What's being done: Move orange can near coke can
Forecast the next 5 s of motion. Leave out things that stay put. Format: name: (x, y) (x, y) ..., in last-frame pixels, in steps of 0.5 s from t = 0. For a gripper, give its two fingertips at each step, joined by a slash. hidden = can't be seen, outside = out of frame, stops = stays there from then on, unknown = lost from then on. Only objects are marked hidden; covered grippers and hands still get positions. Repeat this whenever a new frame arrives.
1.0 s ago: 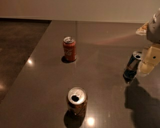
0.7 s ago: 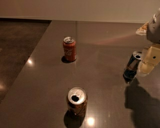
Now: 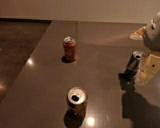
orange can: (77, 103) (77, 103) (77, 103) (77, 103) (76, 105) (75, 102) (76, 89) (74, 68) (71, 55) (74, 57) (76, 59)
robot gripper: (130, 37)/(138, 83) (110, 54)/(121, 110) (92, 68)/(105, 127) (75, 76)/(87, 127) (69, 85)/(75, 126) (66, 89)/(67, 118) (67, 77)/(68, 102) (67, 55)/(65, 75) (64, 42)/(61, 58) (68, 45)/(65, 60) (71, 48)/(68, 61)

